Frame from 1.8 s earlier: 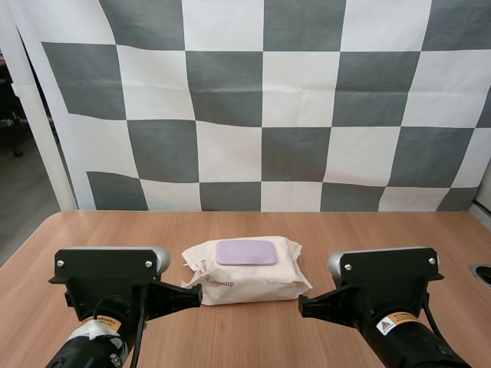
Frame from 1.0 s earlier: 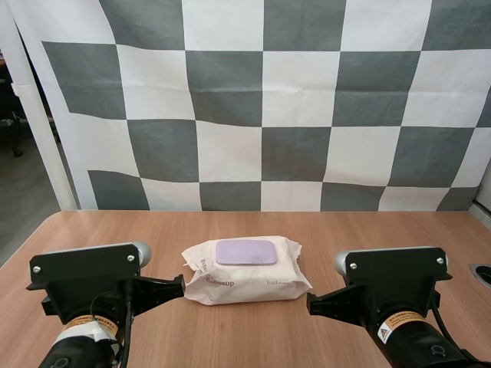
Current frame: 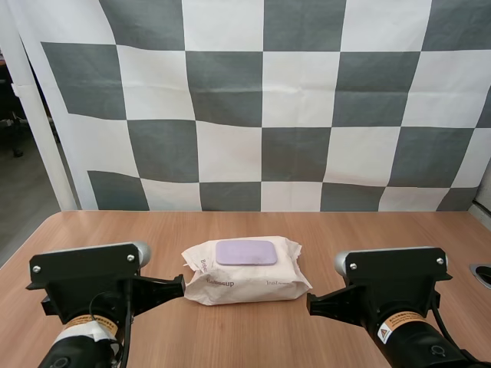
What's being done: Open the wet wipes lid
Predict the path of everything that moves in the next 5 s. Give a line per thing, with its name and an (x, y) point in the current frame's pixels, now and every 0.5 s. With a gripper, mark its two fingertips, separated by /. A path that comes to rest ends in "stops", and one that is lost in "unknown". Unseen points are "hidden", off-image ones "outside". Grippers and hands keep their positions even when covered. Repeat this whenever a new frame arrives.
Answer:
white wet wipes pack: (246, 271) (246, 271) (246, 271) (246, 271) (246, 271) (246, 271) (246, 271) (246, 271) (247, 271) (257, 272) (264, 273)
purple wipes lid: (246, 252) (246, 252) (246, 252) (246, 252) (246, 252) (246, 252) (246, 252) (246, 252) (246, 252) (255, 251) (263, 252)
robot's left gripper: (136, 262)/(136, 262) (118, 215)/(118, 215) (90, 185)/(90, 185) (69, 191)/(69, 191) (138, 192)/(138, 192) (155, 213)/(193, 234) (171, 254)/(199, 281) (191, 265)/(215, 292) (204, 273)/(224, 299) (223, 285)/(230, 295) (234, 289)/(237, 295)
robot's right gripper: (350, 274)/(350, 274) (350, 269)/(350, 269) (379, 204)/(379, 204) (421, 152)/(421, 152) (390, 159)/(390, 159) (366, 175)/(380, 166) (337, 196)/(378, 165) (325, 212)/(360, 184) (314, 211)/(348, 183) (299, 234)/(328, 204) (283, 253)/(298, 218)

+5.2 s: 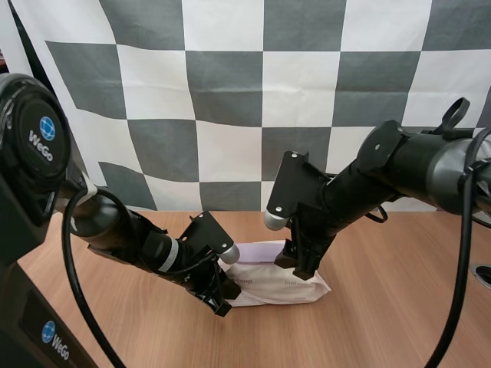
white wet wipes pack: (265, 274) (265, 274) (266, 273) (266, 273) (267, 272) (267, 272) (268, 273) (271, 276) (273, 279) (275, 281) (276, 282)
purple wipes lid: (264, 253) (264, 253) (264, 253) (264, 251) (265, 250) (262, 245) (260, 238) (261, 238) (262, 238) (264, 239) (266, 239)
robot's left gripper: (234, 289)/(237, 294) (233, 289)/(237, 295) (234, 289)/(237, 294) (235, 290)/(238, 295) (236, 290)/(239, 295) (237, 291)/(240, 296) (238, 297)/(240, 300) (238, 298)/(239, 301) (239, 295)/(240, 297) (242, 296)/(242, 297) (239, 274)/(250, 306)
robot's right gripper: (282, 263)/(292, 227) (263, 270)/(270, 234) (267, 275)/(271, 238) (267, 271)/(271, 242) (269, 257)/(269, 255) (269, 253)/(269, 252) (266, 229)/(266, 228) (266, 233)/(267, 232) (266, 252)/(266, 252) (274, 206)/(274, 206) (312, 198)/(312, 198)

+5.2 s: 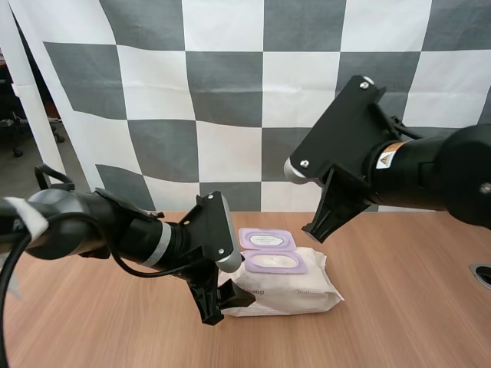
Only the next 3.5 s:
robot's left gripper: (241, 263)/(249, 302) (242, 215)/(250, 244) (206, 182)/(206, 182) (175, 214)/(176, 214) (151, 238)/(152, 238) (147, 265)/(147, 265) (132, 264)/(132, 264) (131, 265)/(131, 265)
robot's right gripper: (320, 179)/(320, 179) (328, 142)/(328, 142) (359, 111)/(359, 111) (339, 190)/(339, 190) (331, 255)/(331, 255) (340, 276)/(340, 276) stops

